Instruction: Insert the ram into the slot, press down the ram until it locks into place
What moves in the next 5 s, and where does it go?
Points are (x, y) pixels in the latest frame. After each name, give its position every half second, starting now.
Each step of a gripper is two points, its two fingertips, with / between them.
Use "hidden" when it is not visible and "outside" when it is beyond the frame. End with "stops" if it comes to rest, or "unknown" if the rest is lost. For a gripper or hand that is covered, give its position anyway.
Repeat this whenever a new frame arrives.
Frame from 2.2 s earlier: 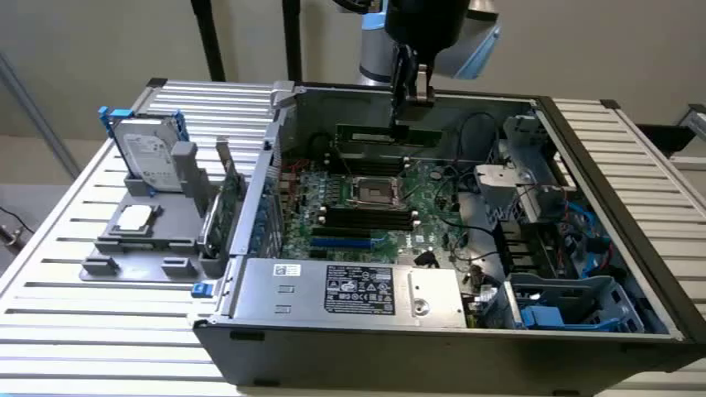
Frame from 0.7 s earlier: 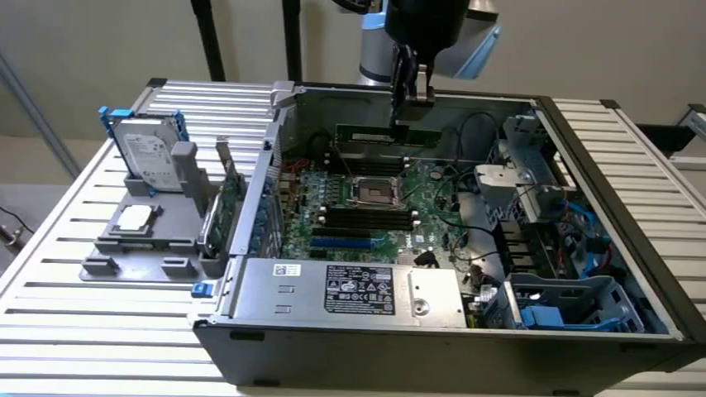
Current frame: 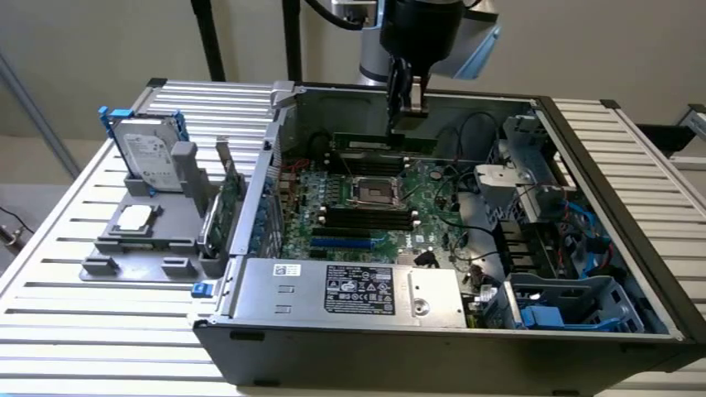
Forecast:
green RAM stick: (385, 143) (383, 149) (381, 154) (380, 160) (379, 165) (378, 171) (376, 176) (375, 181) (374, 186) (373, 191) (373, 196)
gripper: (396, 133)/(396, 134) (394, 138)/(394, 139) (393, 143)/(393, 144) (391, 148)/(391, 149) (389, 153)/(389, 154) (387, 158)/(387, 159) (385, 163)/(385, 164) (383, 167)/(383, 169) (381, 172)/(381, 173) (380, 176)/(380, 178) (380, 181)/(380, 182)

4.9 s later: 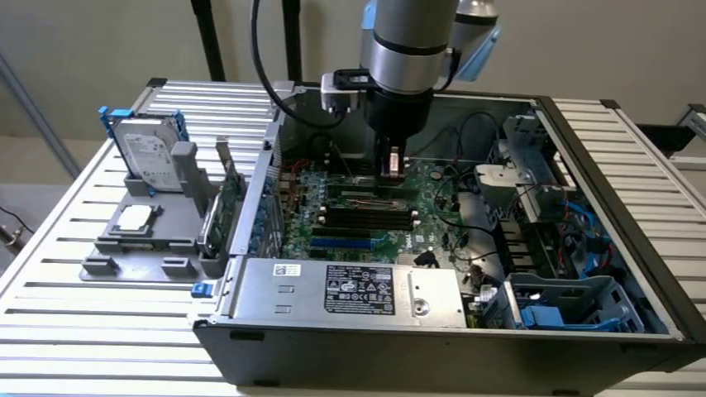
green RAM stick: (373, 195) (373, 199) (372, 203) (372, 207) (371, 210) stops
gripper: (380, 180)/(380, 181) (379, 184)/(380, 186) (379, 188)/(379, 190) (378, 193)/(378, 194) (377, 196)/(378, 197) stops

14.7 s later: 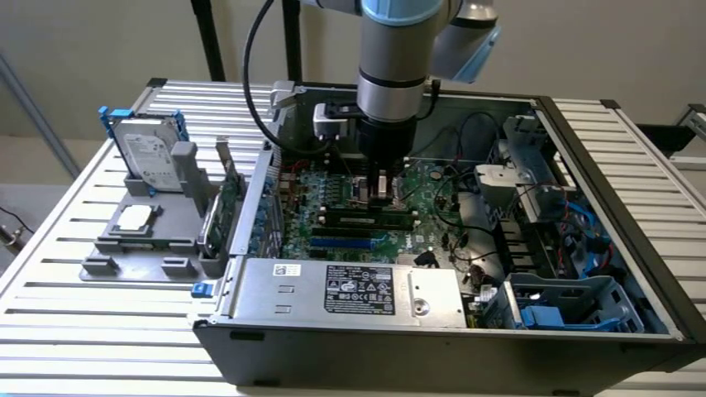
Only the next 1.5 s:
gripper: (372, 201)/(372, 201) (372, 204)/(372, 204) (373, 196)/(373, 197) (375, 186)/(375, 187)

